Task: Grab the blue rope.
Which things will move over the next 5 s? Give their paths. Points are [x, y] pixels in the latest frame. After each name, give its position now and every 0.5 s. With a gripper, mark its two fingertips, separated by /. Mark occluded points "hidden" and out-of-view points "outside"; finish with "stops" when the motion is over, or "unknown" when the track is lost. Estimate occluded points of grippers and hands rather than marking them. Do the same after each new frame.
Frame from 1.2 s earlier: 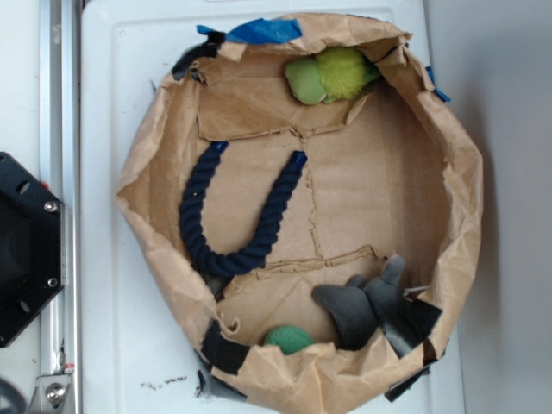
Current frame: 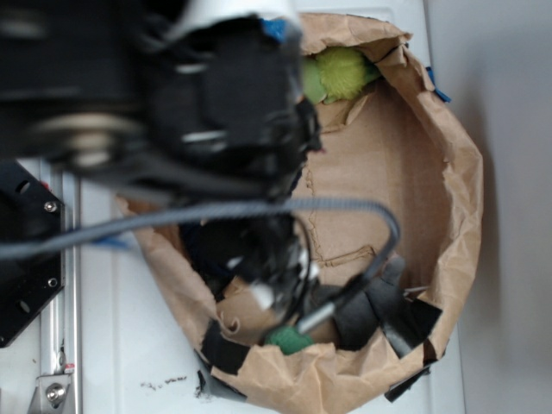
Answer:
dark blue rope: [237, 217] [237, 217] [237, 217] [237, 217] [236, 214] [235, 211] [236, 208] [238, 203] [242, 202] stops
robot's right gripper: [218, 186]/[278, 281] [217, 165]/[274, 236] [218, 165]/[274, 237] [244, 210]/[301, 285] [248, 215]/[294, 286] [241, 207]/[275, 271] [253, 226]/[273, 261] [255, 226]/[271, 255] [257, 218]/[288, 270] [256, 212]/[293, 276] [262, 208]/[296, 270]

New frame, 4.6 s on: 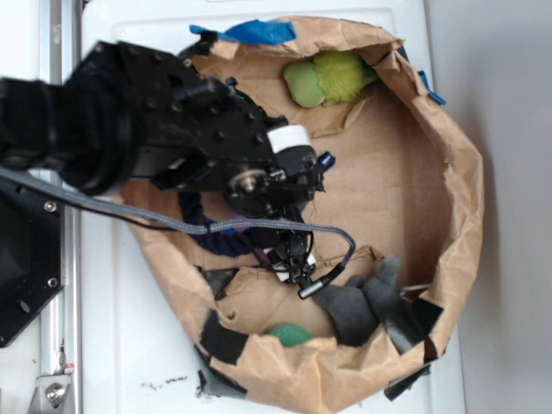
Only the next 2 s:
dark blue rope: [243, 204] [244, 204] [242, 200] [244, 195] [269, 188]
robot's right gripper: [258, 211]/[294, 274] [263, 207]/[296, 268] [265, 214]/[284, 247] [260, 214]/[276, 242] [288, 207]/[307, 245]

